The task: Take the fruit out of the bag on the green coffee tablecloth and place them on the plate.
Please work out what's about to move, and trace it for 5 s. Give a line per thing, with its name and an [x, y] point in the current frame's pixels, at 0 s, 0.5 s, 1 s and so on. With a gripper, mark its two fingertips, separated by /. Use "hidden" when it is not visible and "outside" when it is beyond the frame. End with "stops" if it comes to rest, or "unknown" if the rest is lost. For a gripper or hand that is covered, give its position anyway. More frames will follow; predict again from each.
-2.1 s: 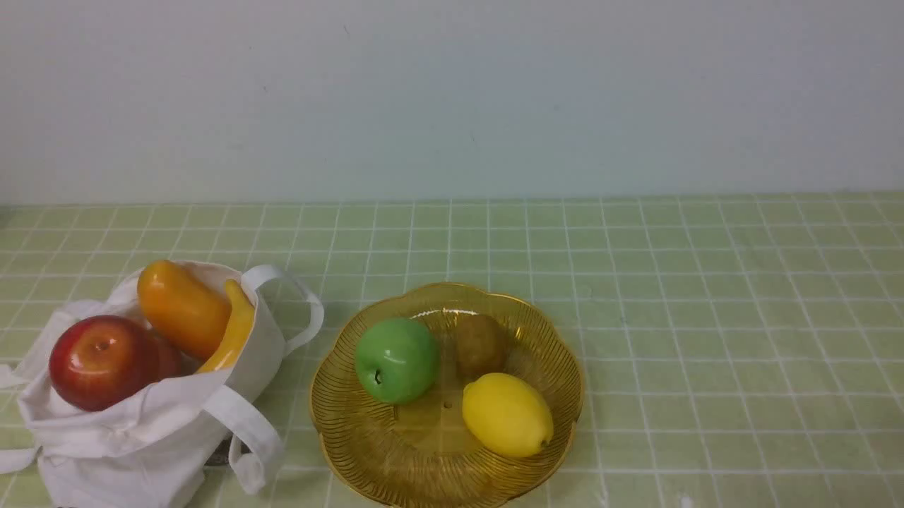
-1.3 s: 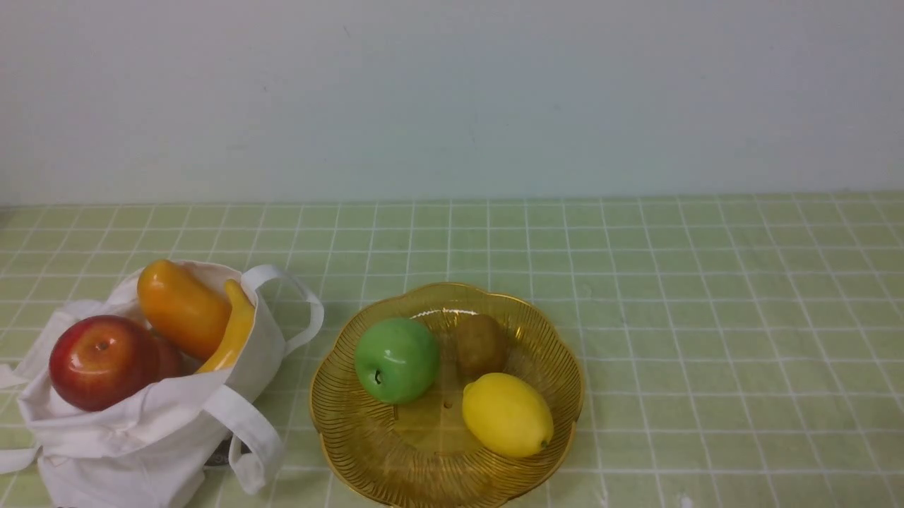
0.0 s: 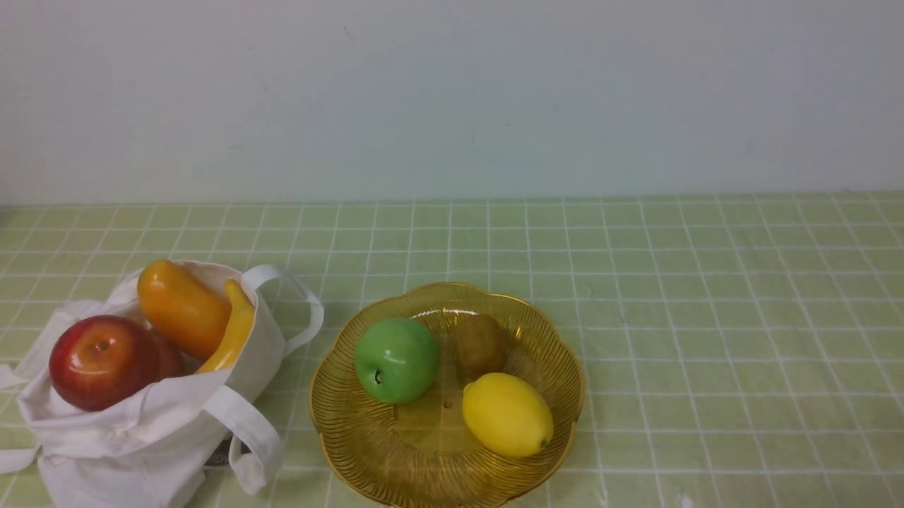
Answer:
red apple: [105, 363] [105, 363] [105, 363] [105, 363] [103, 359] [100, 354] [97, 348] [218, 363] [370, 382] [442, 408] [433, 421]
yellow lemon: [507, 415] [507, 415] [507, 415] [507, 415] [507, 415] [507, 415] [507, 415] [507, 415] [507, 415] [521, 405] [528, 399]
robot's left gripper: outside [145, 501]/[145, 501] [185, 475]/[185, 475] [48, 353]/[58, 352] [31, 358]/[128, 360] [37, 343]/[131, 356] [54, 335]/[136, 344] [21, 228]/[118, 224] [318, 320]/[386, 323] [401, 387]/[464, 402] [407, 377]/[479, 390]

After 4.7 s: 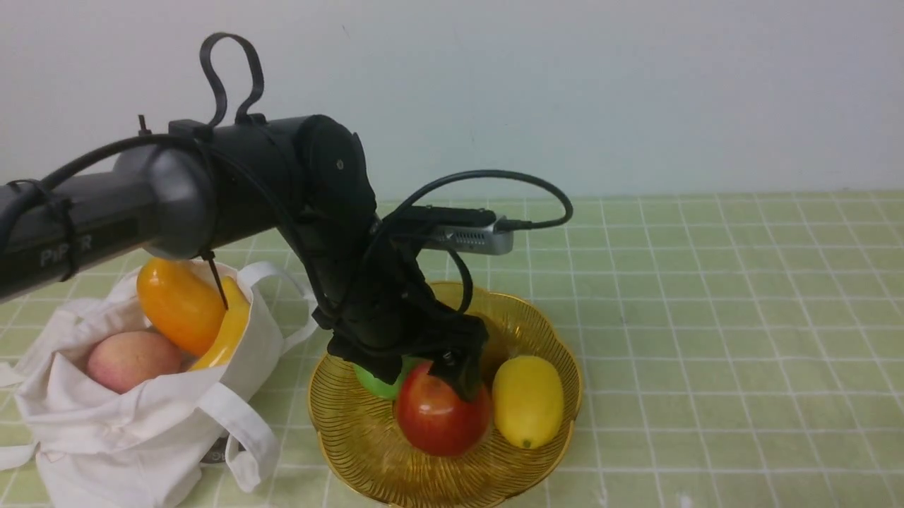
red apple: [444, 408] [427, 429] stops
robot's left gripper: [401, 379]/[469, 396] [412, 367]/[480, 379] [421, 205]/[421, 206] [301, 199]/[301, 199] [93, 457]/[93, 457] [97, 444]/[97, 444] [119, 474]/[119, 474] [71, 462]/[71, 462] outside stops

